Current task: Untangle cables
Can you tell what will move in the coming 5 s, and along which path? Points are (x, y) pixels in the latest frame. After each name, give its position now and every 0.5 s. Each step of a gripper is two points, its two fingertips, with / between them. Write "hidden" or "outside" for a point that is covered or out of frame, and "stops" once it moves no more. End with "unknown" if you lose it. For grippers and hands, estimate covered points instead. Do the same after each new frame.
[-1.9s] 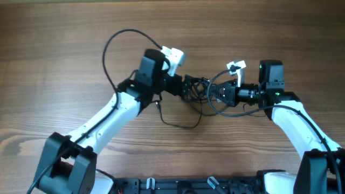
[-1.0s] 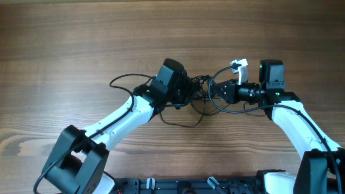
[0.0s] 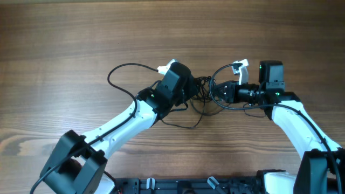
black cable with small plugs: (201, 93) (201, 93) (201, 93) (201, 93) (201, 93) (202, 94) (203, 95) (204, 86) (204, 85) (199, 89) (199, 89)
thick black USB cable: (198, 92) (198, 92) (198, 92) (198, 92) (198, 92) (200, 92) (201, 93) (201, 87) (202, 85) (197, 89) (197, 89)
thin black cable: (190, 107) (190, 107) (190, 107) (189, 106) (190, 106) (189, 104) (189, 102) (191, 97) (190, 96) (189, 99) (189, 99)
robot's left gripper: (195, 86)/(200, 82) (196, 88)/(202, 84) (195, 88)/(195, 88) (140, 74)/(143, 67) (192, 118)/(199, 95) (207, 73)/(207, 73) (166, 76)/(166, 76) (172, 75)/(190, 75) (183, 64)/(196, 74) (191, 70)/(203, 80) (184, 78)/(198, 86)
robot's right gripper: (212, 89)/(213, 89) (212, 89)/(213, 89) (212, 89)/(213, 89) (213, 90)/(213, 90) (213, 91)/(213, 91) (214, 90)/(215, 90) (219, 93)/(219, 92) (219, 79)/(219, 79) (219, 81)/(219, 80) (210, 86)/(210, 86) (210, 86)/(210, 86)

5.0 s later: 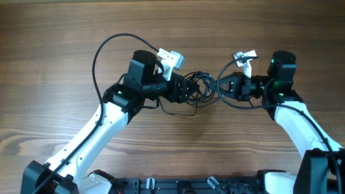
black cable with small plugs: (199, 89) (199, 89) (199, 89) (195, 86) (193, 81) (203, 82) (224, 79) (226, 77) (224, 75) (218, 83) (212, 99)
thick black USB cable: (197, 89) (197, 89) (197, 89) (193, 84) (191, 78) (201, 84) (216, 80) (222, 80) (219, 79) (213, 86) (210, 99)
thin black cable: (189, 99) (189, 99) (189, 99) (185, 96) (183, 93) (191, 96) (204, 89) (209, 91) (210, 89) (207, 97) (207, 111)
robot's left gripper: (184, 78)/(198, 86) (179, 80)/(194, 87) (183, 75)/(199, 84) (194, 80)/(195, 80) (175, 71)/(175, 71) (197, 80)/(197, 80) (170, 56)/(171, 56) (190, 75)/(210, 81) (211, 81)/(221, 90) (201, 61)/(201, 61) (184, 75)/(192, 80)
robot's right gripper: (210, 86)/(210, 86) (210, 86)/(210, 86) (210, 86)/(210, 86) (209, 83)/(209, 83) (216, 76)/(222, 77) (201, 76)/(201, 75) (266, 83)/(266, 84) (240, 64)/(241, 64) (239, 65)/(239, 65) (240, 63)/(240, 64) (241, 76)/(248, 83)

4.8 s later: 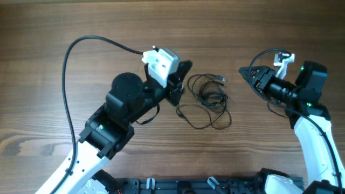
black cable with small plugs: (212, 99) (212, 99) (212, 97) (212, 98) (230, 95) (246, 94) (267, 94) (304, 88) (341, 81) stops
thick black USB cable: (210, 98) (209, 101) (207, 103) (207, 104) (175, 83) (142, 75) (135, 89) (148, 98) (162, 106) (161, 104) (161, 102)
thin black cable: (207, 108) (206, 115) (207, 115) (207, 114) (173, 80) (144, 63) (144, 77) (159, 80) (175, 84) stops
robot's left gripper: (191, 62)/(191, 62) (184, 76)/(203, 82) (176, 90)/(195, 86) (203, 107)/(208, 98) (155, 55)/(155, 55) (72, 61)/(72, 61) (130, 66)/(130, 66) (151, 77)/(151, 77) (162, 80)/(162, 79) (128, 73)/(148, 58) (117, 84)/(136, 66)
robot's right gripper: (240, 70)/(244, 75) (220, 96)/(227, 101) (213, 87)/(213, 87) (213, 89)/(213, 89) (248, 99)/(248, 99) (310, 104)/(310, 104) outside outside outside (222, 60)/(240, 64) (178, 60)/(186, 58)

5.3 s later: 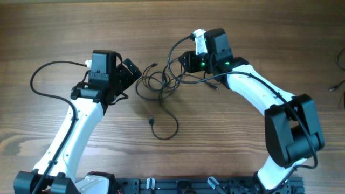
thick black USB cable: (161, 101) (166, 100) (176, 96) (178, 96) (178, 96) (187, 90) (218, 88) (245, 103) (245, 105) (243, 106) (241, 106)
thin black cable: (172, 82) (177, 81) (185, 80) (187, 80) (188, 80) (189, 77) (223, 84) (282, 109) (274, 110) stops
robot's left gripper: (118, 86)/(137, 69) (123, 86)/(142, 70) (152, 82)/(175, 87) (176, 77)/(187, 81) (181, 72)/(188, 75) (169, 71)/(169, 71) (89, 71)/(89, 71) (104, 67)/(106, 66) (117, 72)/(128, 67) (114, 77)/(133, 68) (114, 78)/(133, 68)
robot's right gripper: (180, 59)/(188, 57) (178, 80)/(179, 80) (180, 52)/(181, 52) (180, 54)/(180, 54) (181, 54)/(181, 54) (212, 55)/(212, 55) (305, 82)/(305, 82) (309, 61)/(311, 63) (232, 69)/(258, 76) (239, 99)/(259, 115) (206, 96)/(217, 103)

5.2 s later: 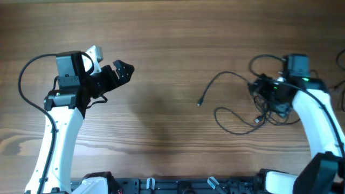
thick black USB cable: (240, 107) (222, 102) (199, 97) (190, 94) (190, 94) (190, 94) (178, 78) (168, 81) (158, 84) (147, 91) (142, 98)
thin black cable: (272, 109) (252, 105) (228, 99) (218, 97) (218, 97) (218, 97) (188, 102) (167, 101) (147, 99) (132, 97) (129, 97)
robot's left gripper: (114, 78)/(133, 68) (114, 78)/(133, 68) (114, 81)/(133, 70) (132, 79)/(152, 72) (117, 92)/(127, 69) (97, 103)/(102, 78) (102, 107)/(113, 83) (166, 79)/(185, 69) (181, 107)/(181, 107) (105, 76)/(105, 76) (116, 77)/(116, 77)
robot's right gripper: (253, 89)/(273, 107) (244, 96)/(249, 100) (196, 80)/(196, 80) (215, 88)/(224, 89) (175, 125)/(189, 113) (171, 124)/(173, 120) (172, 52)/(172, 52) (204, 37)/(205, 37) (246, 44)/(246, 44) (215, 64)/(225, 64) (125, 108)/(134, 92)

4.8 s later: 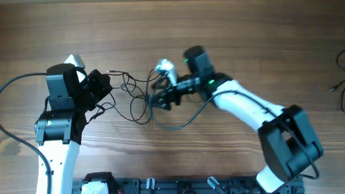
thick black USB cable: (140, 97) (144, 100) (236, 81) (295, 57) (307, 30) (292, 26) (286, 23) stops
thin black cable: (125, 96) (134, 98) (144, 97) (144, 102) (144, 102) (152, 96) (165, 98) (165, 102) (162, 107) (160, 109) (163, 105)
robot's left gripper: (108, 77)/(108, 77) (126, 79)/(126, 79) (82, 92)/(82, 92) (109, 93)/(109, 93) (117, 88)/(117, 88) (132, 75)/(132, 75) (166, 70)/(167, 70) (94, 83)/(108, 61) (78, 107)/(87, 81) stops
robot's right gripper: (148, 101)/(153, 86) (135, 91)/(135, 91) (269, 36)/(269, 36) outside outside (306, 6)/(326, 22) (259, 62)/(278, 79) (167, 95)/(186, 90) (153, 109)/(167, 90) (160, 102)/(176, 82) (150, 108)/(164, 88)

